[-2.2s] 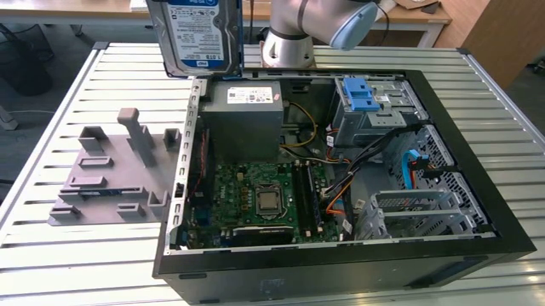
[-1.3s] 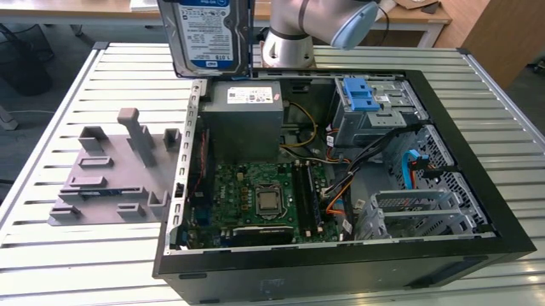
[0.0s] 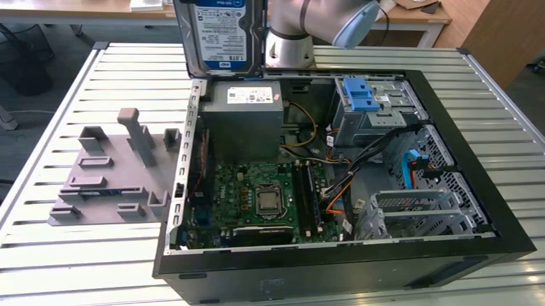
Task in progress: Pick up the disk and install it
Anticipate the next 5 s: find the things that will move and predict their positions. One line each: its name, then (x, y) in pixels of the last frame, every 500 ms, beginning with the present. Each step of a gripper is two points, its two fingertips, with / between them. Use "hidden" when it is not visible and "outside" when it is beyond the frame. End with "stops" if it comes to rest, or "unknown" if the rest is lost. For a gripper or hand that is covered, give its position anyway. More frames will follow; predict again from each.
hard disk in blue caddy: (222, 23) (227, 24) (231, 25) (234, 26) (235, 27) (236, 27) (237, 27) (241, 30) (246, 32) (251, 35) (255, 37)
gripper: outside/(191, 2) outside/(196, 2) outside/(200, 4) outside/(204, 6) outside/(206, 6) outside/(206, 6) outside/(207, 6) outside/(210, 8) outside/(217, 10) (223, 1)/(221, 13) (227, 4)/(225, 16)

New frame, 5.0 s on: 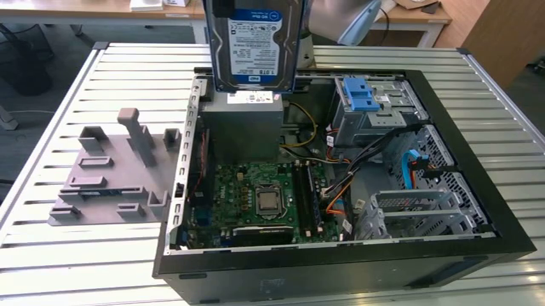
hard disk in blue caddy: (255, 37) (266, 39) (274, 41) (280, 43) (286, 45) (292, 46) (298, 47) (303, 49) stops
gripper: (227, 4)/(225, 16) (238, 5)/(236, 17) (247, 7)/(247, 19) (252, 9)/(252, 21) (258, 12)/(258, 24) (268, 13)/(268, 26) (278, 14)/(279, 27) stops

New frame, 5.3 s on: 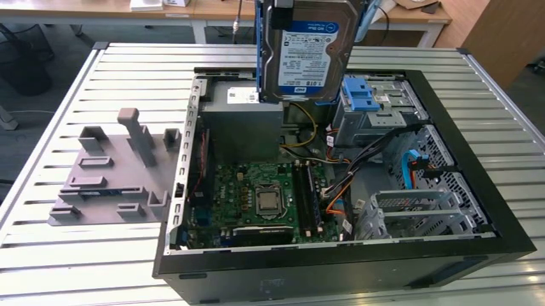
hard disk in blue caddy: (307, 49) (307, 51) (308, 53) (309, 56) (311, 61) (313, 67) (318, 71) (324, 73) (329, 74) (335, 75) (338, 79)
gripper: (279, 15)/(281, 27) (280, 15)/(281, 28) (280, 18)/(281, 31) (281, 21)/(282, 35) (281, 26)/(283, 40) (282, 32)/(284, 47) (284, 38)/(286, 53) (294, 40)/(296, 55) (303, 41)/(305, 56) (307, 42)/(310, 57) (308, 44)/(311, 59)

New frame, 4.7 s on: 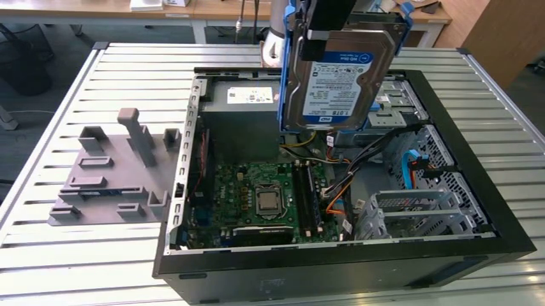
hard disk in blue caddy: (337, 76) (339, 81) (340, 86) (341, 91) (348, 95) (354, 99) (360, 103) (365, 107) (367, 111) (371, 118) (376, 123)
gripper: (307, 42)/(310, 58) (308, 46)/(311, 61) (309, 51)/(313, 67) (311, 58)/(315, 75) (314, 63)/(318, 80) (321, 67)/(325, 84) (329, 70)/(333, 88) (333, 73)/(338, 91) (335, 79)/(340, 97) (338, 86)/(343, 105) (343, 92)/(349, 111)

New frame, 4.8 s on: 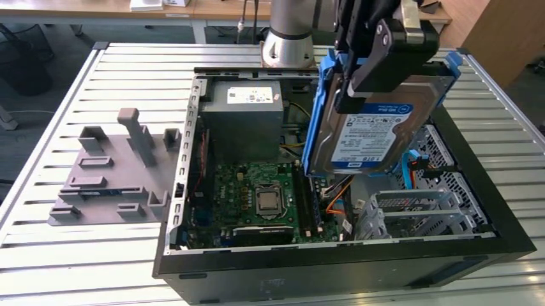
hard disk in blue caddy: (374, 122) (380, 126) (384, 129) (385, 129) (388, 130) (391, 130) (397, 132) (404, 135) (411, 139) (420, 144) (426, 147)
gripper: (341, 90)/(346, 109) (347, 94)/(353, 114) (352, 98)/(358, 118) (352, 98)/(358, 118) (352, 98)/(358, 118) (355, 98)/(361, 118) (365, 99)/(372, 119) (370, 104)/(378, 124) (377, 110)/(386, 130) (387, 116)/(396, 137) (396, 119)/(405, 140)

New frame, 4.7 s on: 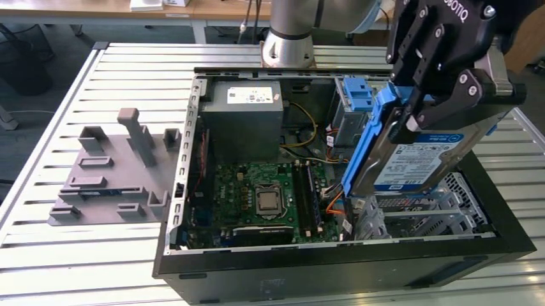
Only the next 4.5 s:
hard disk in blue caddy: (423, 146) (427, 148) (432, 150) (436, 151) (440, 153) (446, 155) (453, 157) (456, 158) (458, 159) (460, 160)
gripper: (391, 117)/(400, 138) (397, 119)/(406, 140) (399, 120)/(408, 140) (405, 121)/(415, 142) (410, 125)/(420, 146) (417, 127)/(427, 148) (425, 129)/(435, 150) (429, 130)/(440, 151) stops

